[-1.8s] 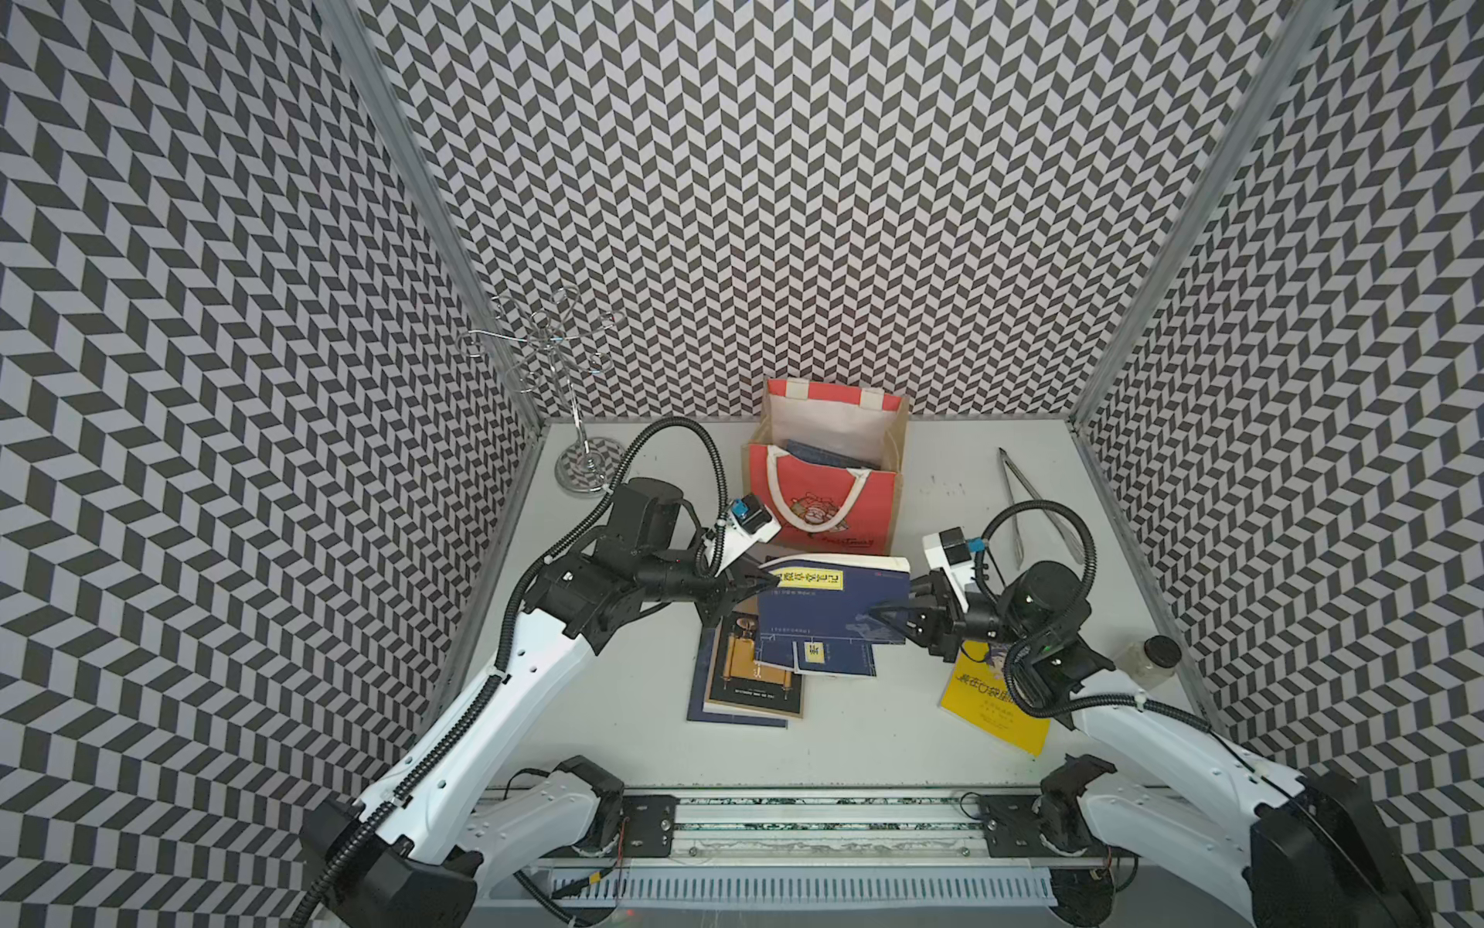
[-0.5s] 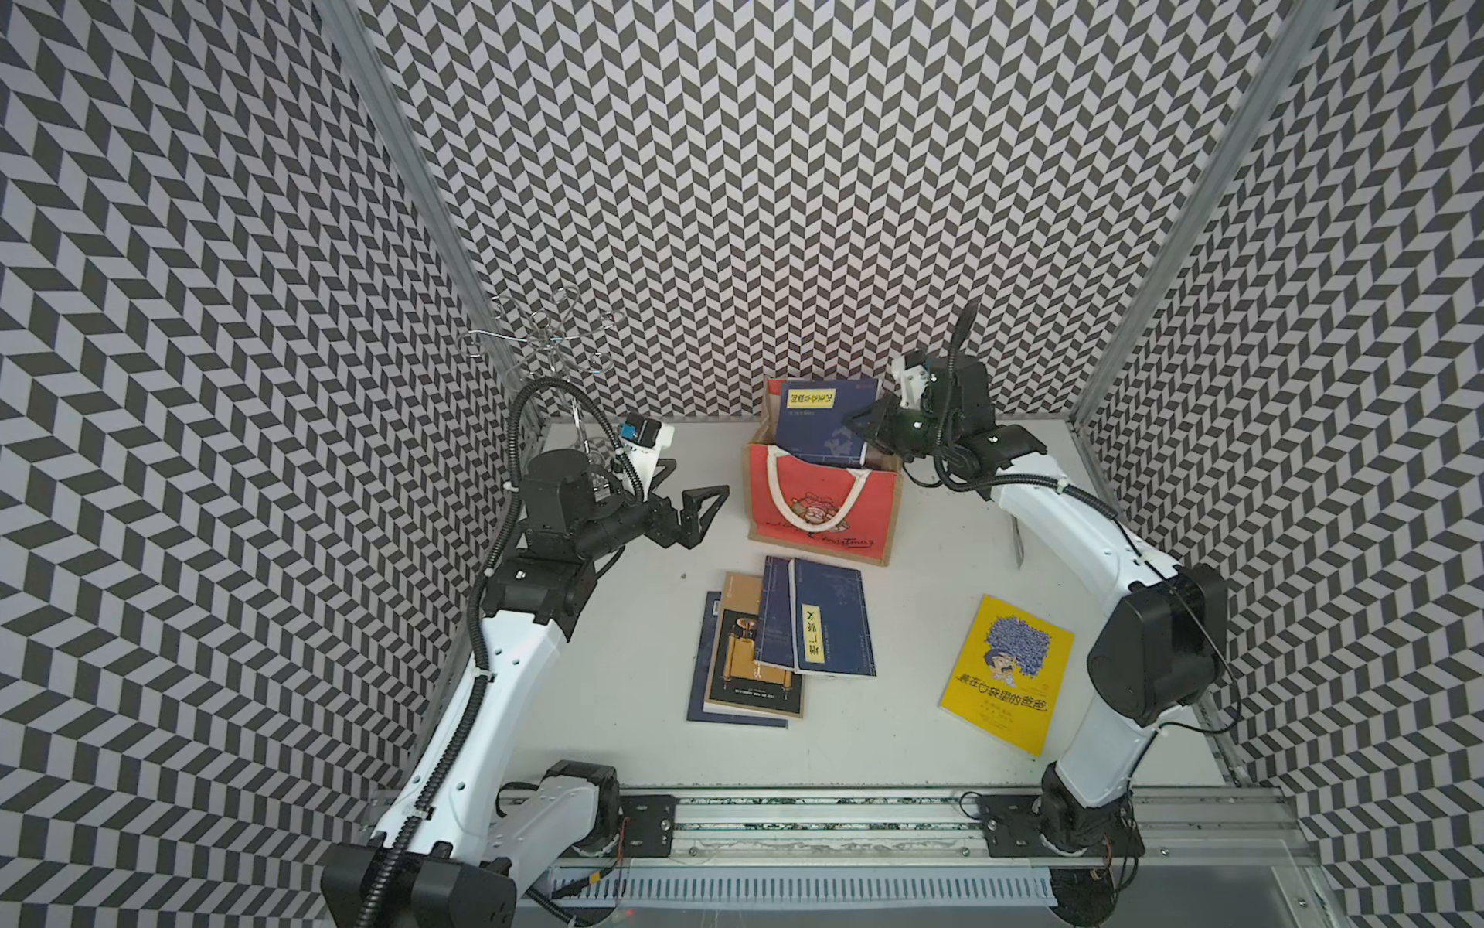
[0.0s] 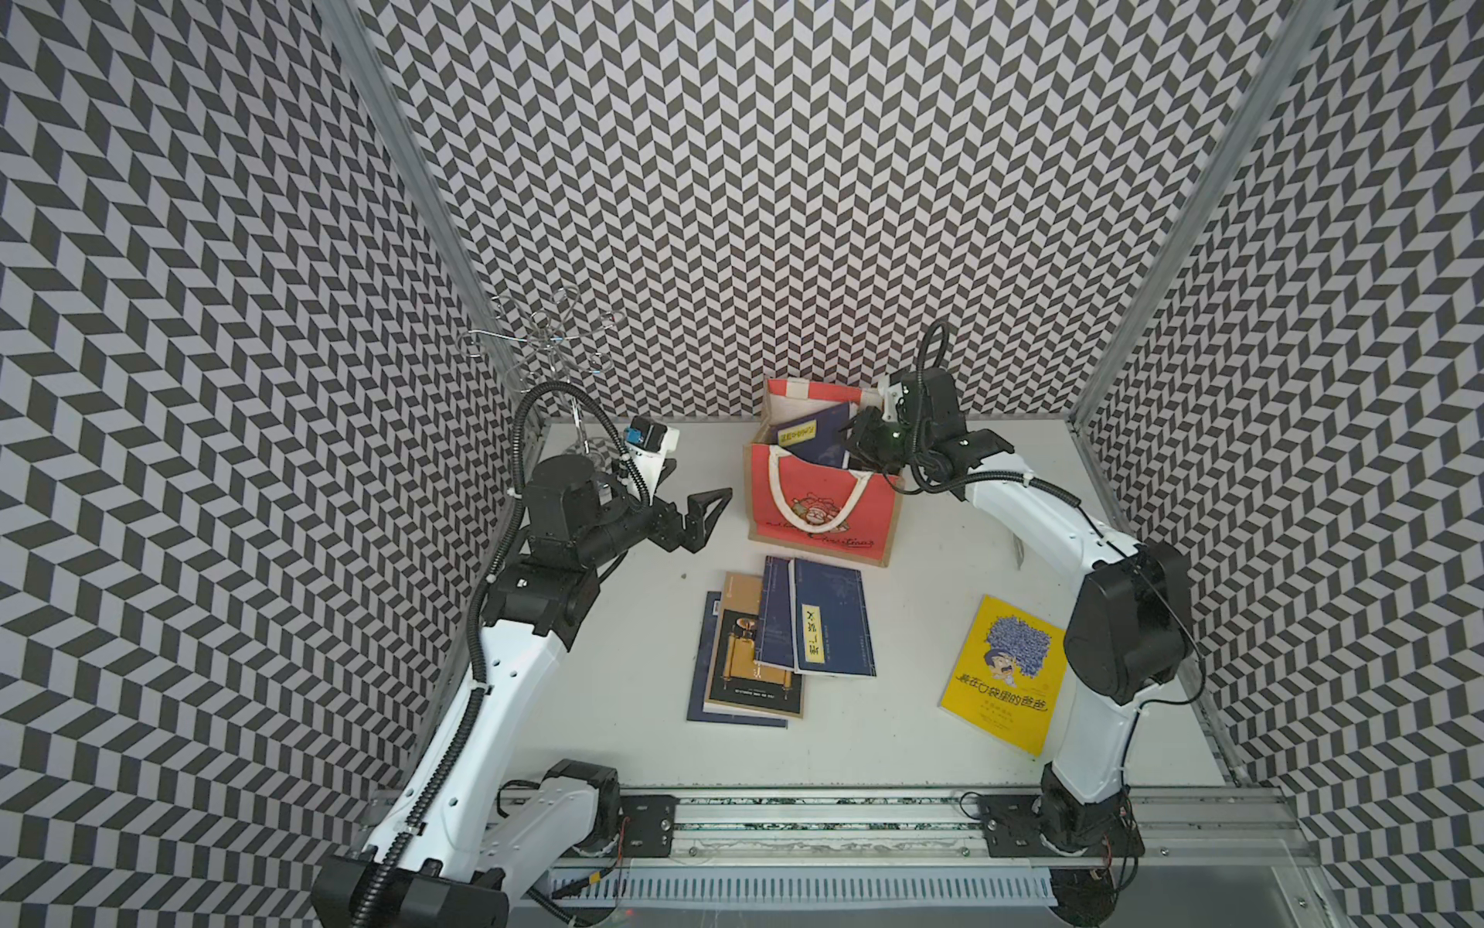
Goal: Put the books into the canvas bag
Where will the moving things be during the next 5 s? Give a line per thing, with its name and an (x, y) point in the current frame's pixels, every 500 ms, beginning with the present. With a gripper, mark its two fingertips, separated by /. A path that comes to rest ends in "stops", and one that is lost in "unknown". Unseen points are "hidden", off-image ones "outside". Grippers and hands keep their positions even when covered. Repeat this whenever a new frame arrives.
blue book with yellow label: (816, 617) (816, 617) (816, 617) (816, 617) (813, 619) (805, 627) (795, 636) (792, 635) (799, 632) (796, 621) (785, 603)
robot's left gripper: (679, 463)/(730, 491) (678, 465)/(730, 493) (713, 532)/(756, 544) (754, 581)/(794, 587) (756, 609)/(798, 607) (752, 629)/(792, 624) (754, 634)/(794, 631) (757, 635)/(797, 632) (752, 611)/(792, 613) (748, 524)/(788, 554) (798, 590)/(799, 594)
robot's right gripper: (834, 431)/(844, 439) (828, 399)/(864, 418) (859, 508)/(903, 510) (849, 615)/(893, 614) (821, 621)/(861, 614) (804, 649)/(838, 639) (804, 668)/(830, 651) (802, 663)/(820, 651) (815, 649)/(817, 647) (821, 660)/(823, 657) (831, 644)/(833, 640)

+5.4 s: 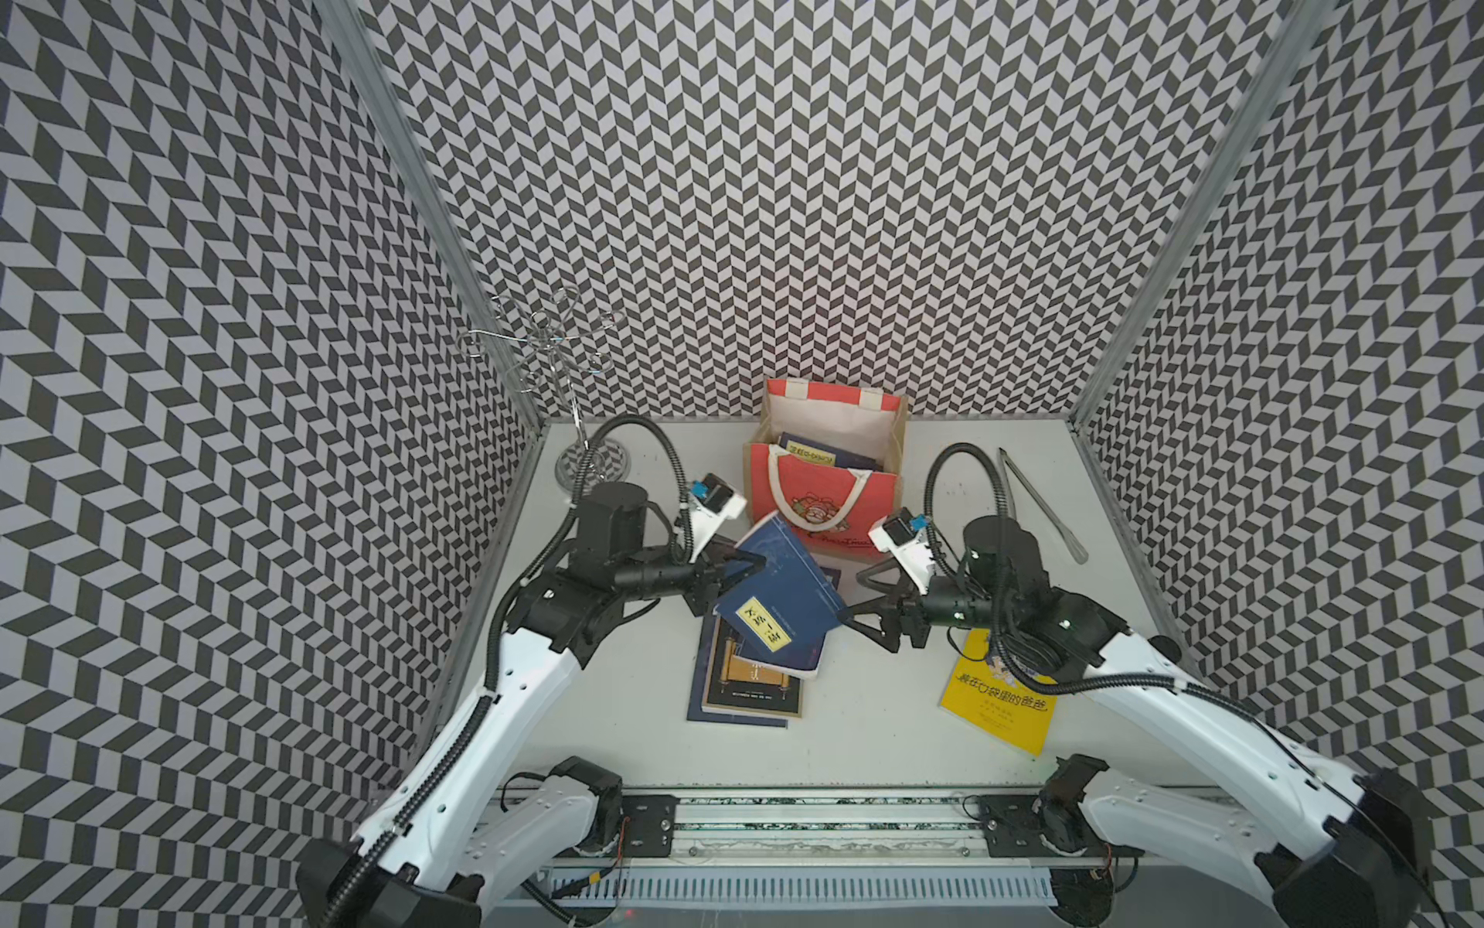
blue book with yellow label: (777, 589) (772, 573) (765, 559) (774, 526) (782, 494) (825, 417) (827, 427) (815, 440) (818, 458) (825, 468) (826, 469)
robot's left gripper: (760, 556)/(762, 559) (731, 543)/(732, 546) (720, 535)/(721, 537) (716, 532)/(717, 534) (707, 516)/(717, 540) (688, 505)/(721, 525) (682, 515)/(723, 536) (677, 514)/(722, 538) (676, 515)/(721, 540) (685, 517)/(727, 540) (704, 544)/(741, 554)
robot's right gripper: (838, 613)/(857, 580) (853, 599)/(867, 556) (838, 611)/(841, 557) (814, 601)/(815, 565) (809, 534)/(810, 531) (873, 407)/(875, 408) (854, 430)/(857, 432) (830, 442)/(833, 444) (826, 427)/(851, 437) (838, 410)/(887, 417) (848, 489)/(896, 479)

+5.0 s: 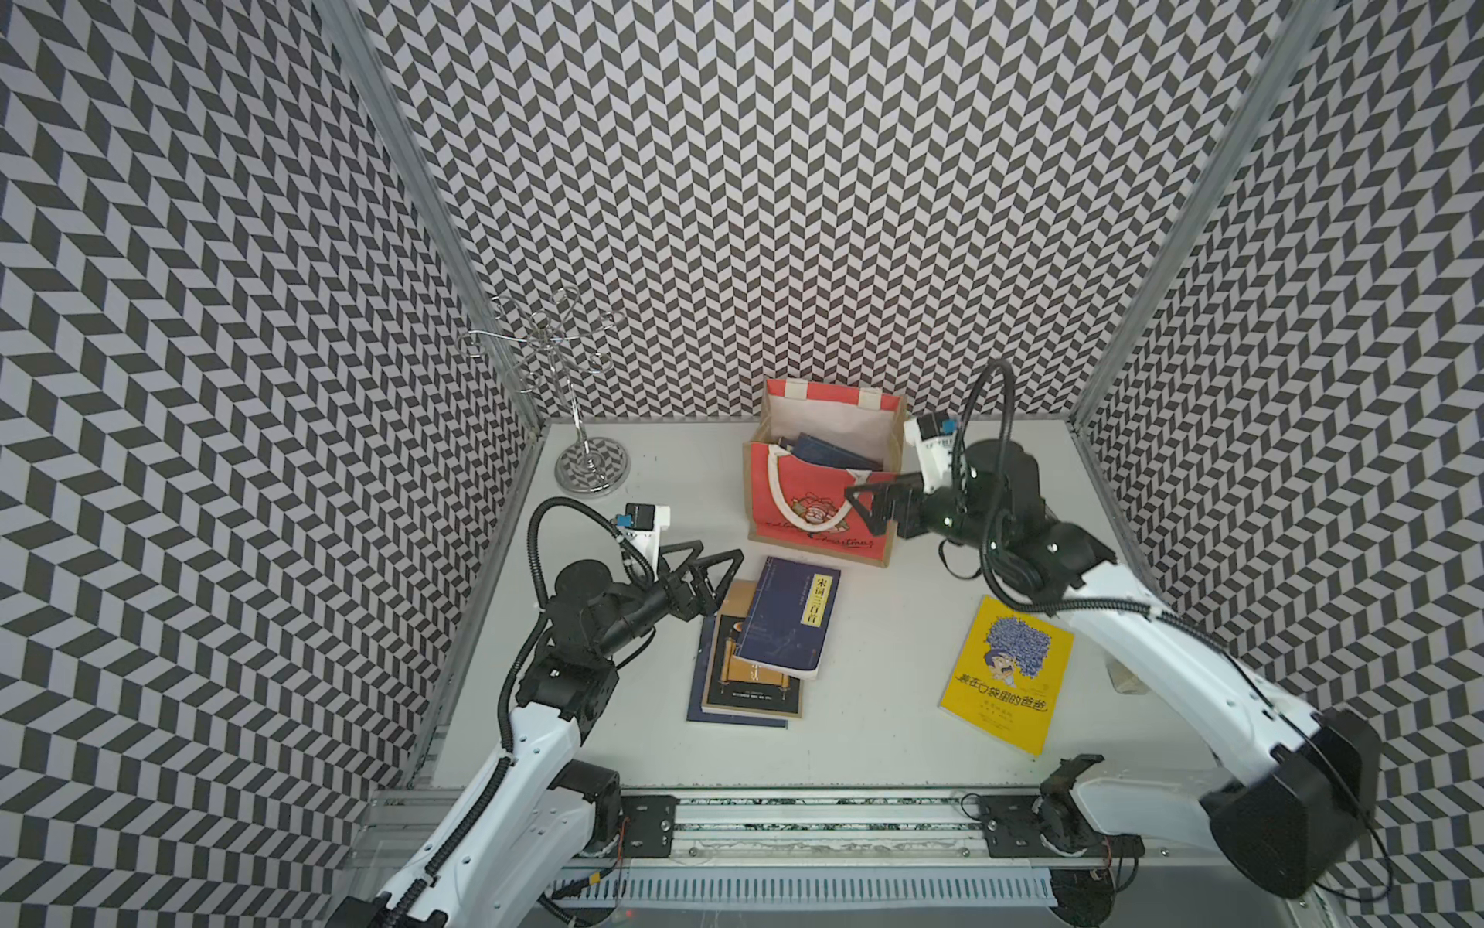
robot's left gripper: (704, 544)/(741, 554) (731, 600)/(765, 600) (746, 612)/(778, 610) (758, 621)/(789, 619) (756, 622)/(788, 620) (722, 552)/(759, 555) (748, 546)/(775, 564) (779, 579)/(784, 586) (779, 574)/(801, 612) (780, 584)/(786, 594) (745, 558)/(746, 559)
robot's right gripper: (848, 489)/(896, 479) (834, 622)/(871, 612) (815, 633)/(848, 627) (797, 619)/(823, 616) (801, 605)/(803, 605) (807, 609)/(809, 608) (811, 614)/(812, 611) (818, 628)/(819, 625) (822, 625)/(823, 622) (824, 619)/(826, 615) (847, 565)/(872, 534)

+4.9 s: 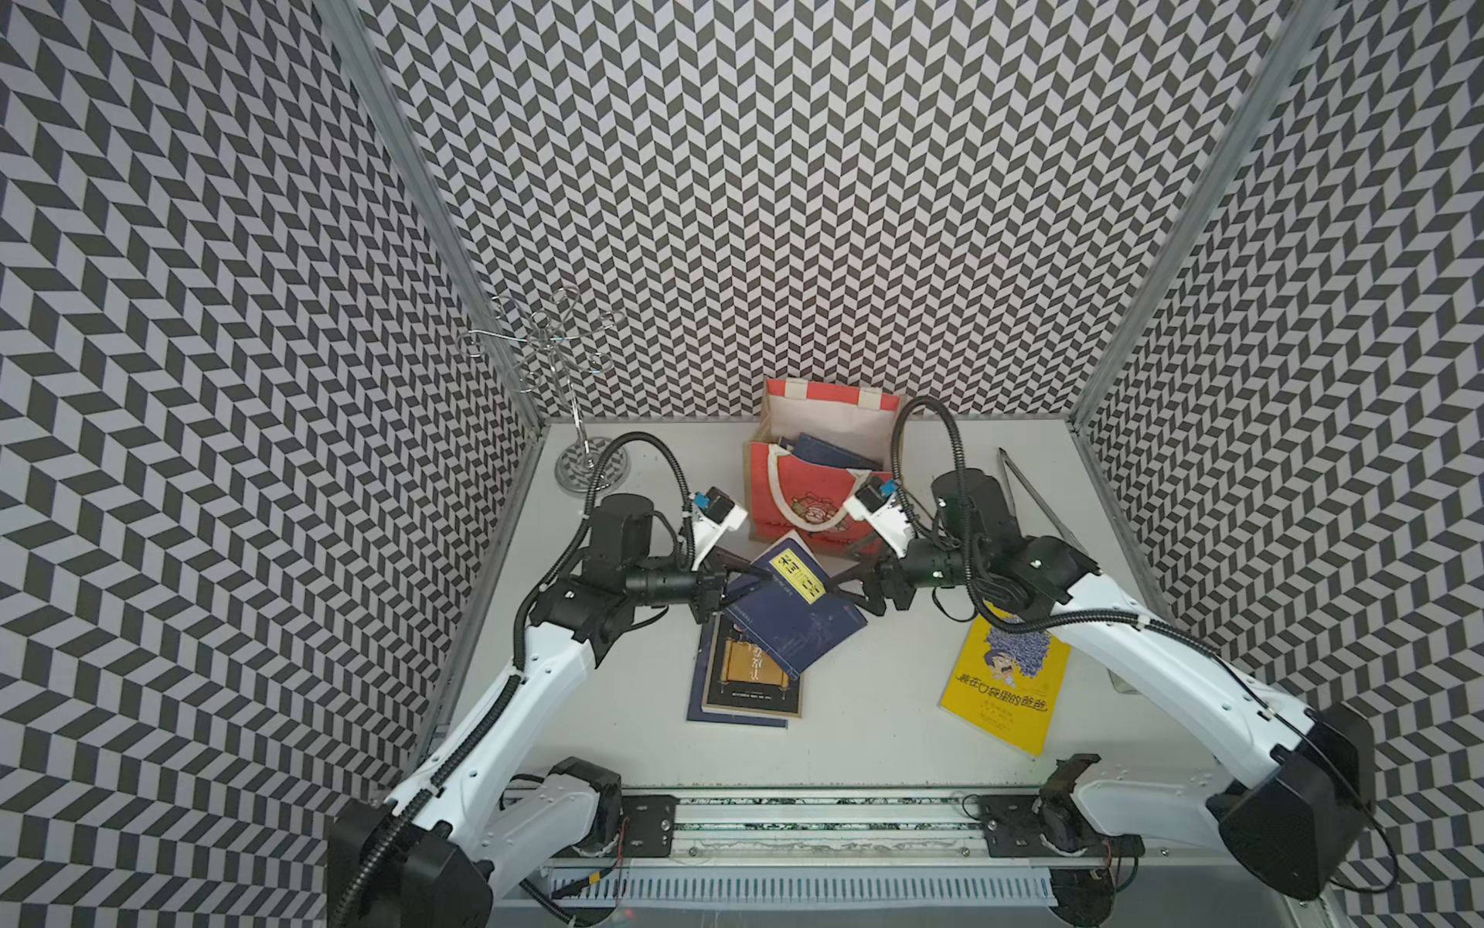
thick navy book with yellow label: (791, 603) (784, 564) (779, 550) (771, 543) (774, 512) (844, 409) (826, 429) (814, 450) (824, 469) stops
robot's left gripper: (767, 573)/(768, 575) (737, 543)/(738, 545) (723, 539)/(724, 541) (717, 536)/(717, 538) (712, 518)/(718, 549) (708, 515)/(727, 538) (709, 520)/(737, 542) (705, 521)/(739, 545) (703, 522)/(738, 546) (703, 536)/(738, 550) (704, 597)/(737, 592)
robot's right gripper: (827, 584)/(846, 553) (863, 568)/(878, 538) (850, 571)/(855, 540) (825, 583)/(824, 568) (826, 549)/(826, 547) (885, 435)/(886, 435) (872, 447)/(875, 448) (843, 458)/(846, 459) (843, 434)/(862, 444) (848, 489)/(880, 486) (825, 613)/(854, 597)

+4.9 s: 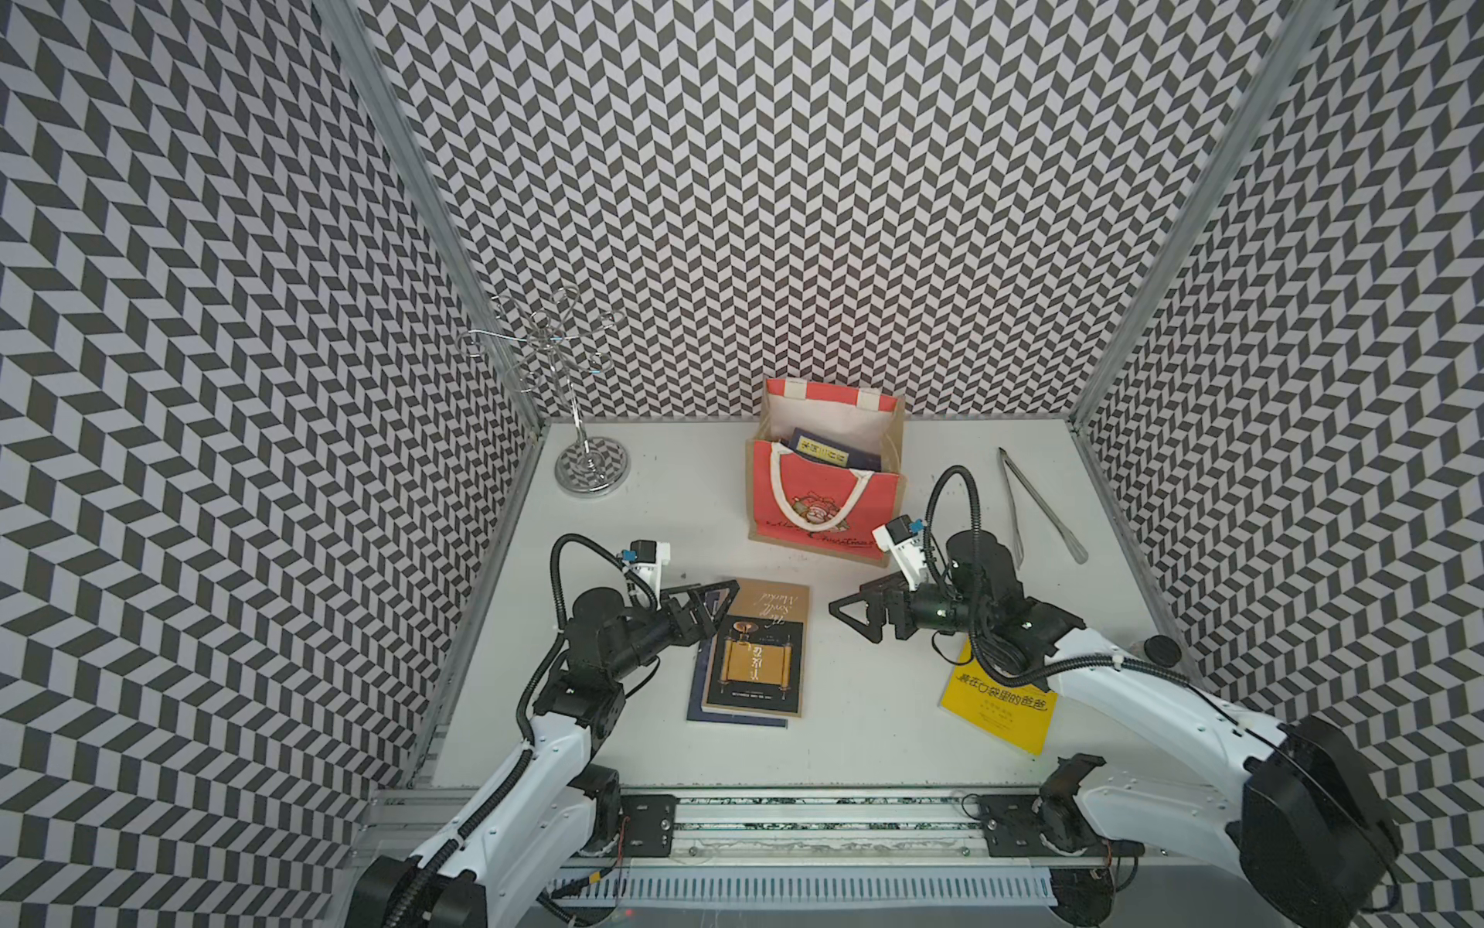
brown and black book: (758, 647) (758, 647) (761, 645) (761, 645) (771, 656) (782, 667) (793, 677) (805, 671) (788, 624) (784, 599) (791, 594)
robot's left gripper: (704, 588)/(737, 585) (707, 613)/(739, 600) (723, 620)/(755, 607) (734, 620)/(765, 610) (703, 571)/(739, 565) (734, 538)/(769, 552) (782, 599)/(807, 622) (795, 622)/(798, 625) (756, 584)/(760, 587) (730, 560)/(732, 563) (732, 554)/(734, 556)
robot's right gripper: (831, 607)/(860, 590) (801, 630)/(831, 622) (791, 627)/(807, 623) (793, 612)/(797, 611) (803, 610)/(806, 608) (813, 621)/(815, 617) (818, 631)/(820, 627) (823, 630)/(824, 625) (848, 617)/(865, 592) (874, 606)/(890, 566) (849, 620)/(857, 573)

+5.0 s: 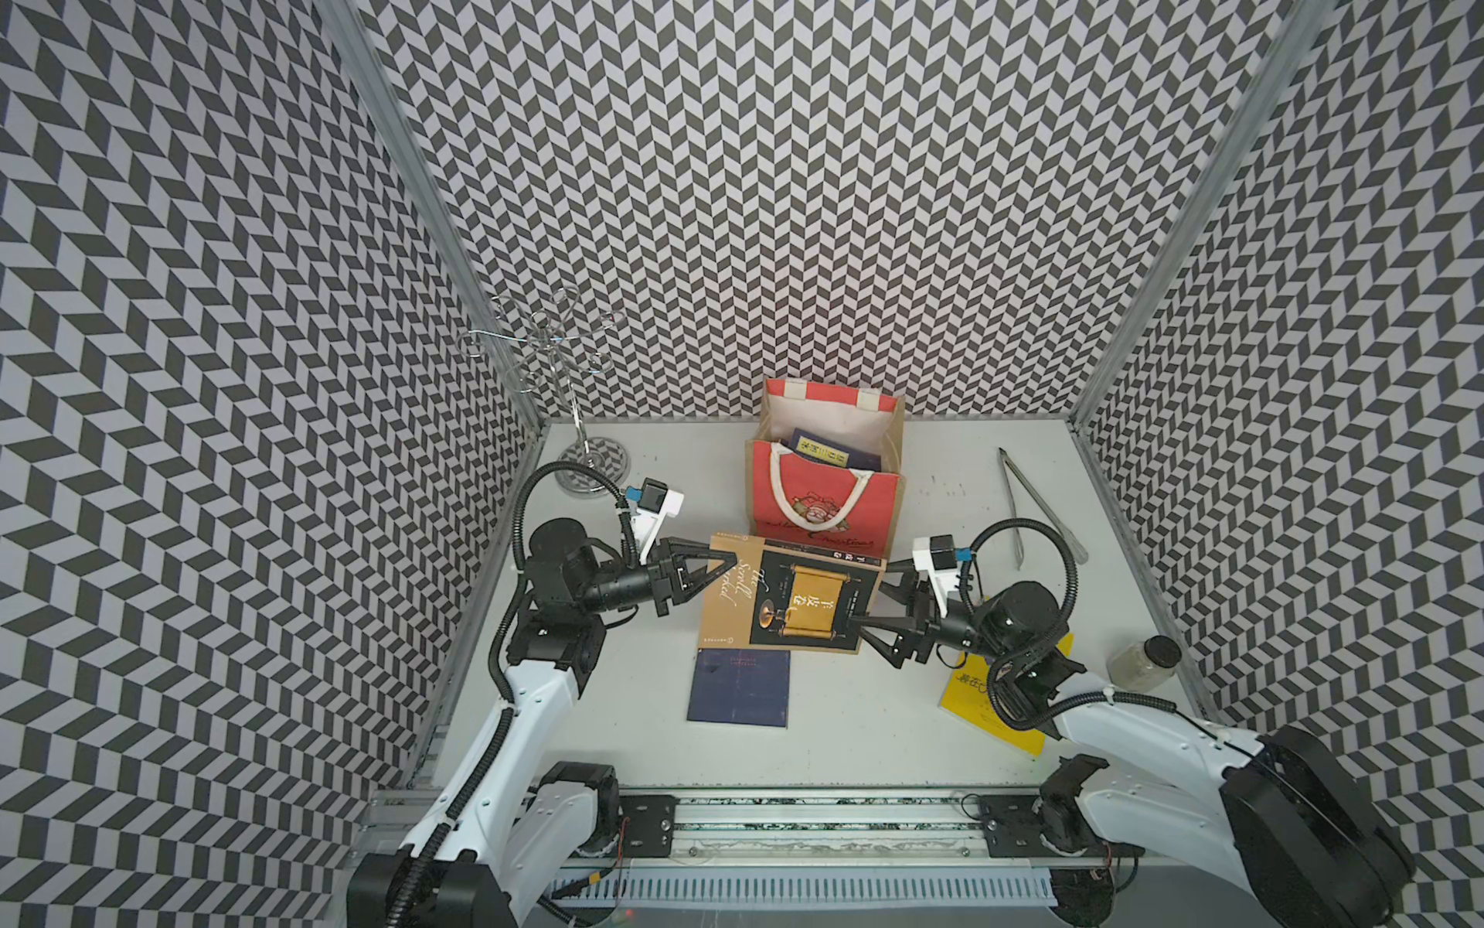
brown and black book: (791, 594) (795, 559) (805, 516) (822, 459) (829, 430) (824, 450) (823, 465) stops
navy book with barcode: (742, 659) (742, 659) (742, 659) (742, 659) (742, 659) (742, 659) (742, 659) (742, 659) (742, 659) (752, 660) (778, 663)
robot's left gripper: (732, 554)/(734, 556) (729, 541)/(730, 544) (703, 526)/(728, 538) (699, 532)/(732, 547) (699, 533)/(733, 546) (699, 533)/(734, 547) (697, 546)/(736, 552) (696, 598)/(733, 588) (693, 636)/(728, 618) (706, 643)/(742, 625) (752, 625)/(787, 618)
robot's right gripper: (849, 620)/(857, 573) (832, 589)/(834, 582) (864, 460)/(867, 459) (866, 414)/(870, 417) (848, 434)/(853, 437) (844, 421)/(862, 434) (837, 413)/(873, 424) (816, 541)/(851, 526) (789, 633)/(826, 618) (790, 651)/(828, 636) (830, 630)/(872, 621)

